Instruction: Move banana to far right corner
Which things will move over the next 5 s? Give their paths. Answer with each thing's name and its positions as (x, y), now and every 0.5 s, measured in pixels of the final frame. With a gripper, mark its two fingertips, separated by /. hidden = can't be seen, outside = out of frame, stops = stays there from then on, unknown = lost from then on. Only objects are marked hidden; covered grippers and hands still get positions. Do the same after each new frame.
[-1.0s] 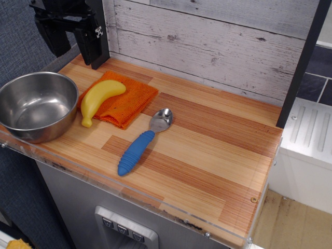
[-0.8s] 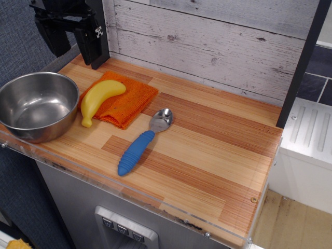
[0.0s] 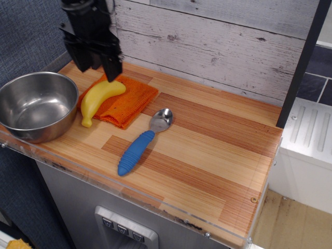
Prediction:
yellow toy banana: (99, 97) (99, 97) (99, 97) (99, 97) (100, 97) (103, 84) (141, 98) (192, 122) (218, 128) stops
black robot gripper: (85, 70)/(113, 79) (95, 73)/(121, 85) (91, 77)/(117, 89) (93, 83)/(114, 95) (94, 88)/(111, 98) (97, 74)/(115, 83) (133, 86)/(154, 95) (183, 112)/(206, 121) (209, 119)/(231, 127) (190, 110)/(222, 122) (133, 42)/(163, 52)

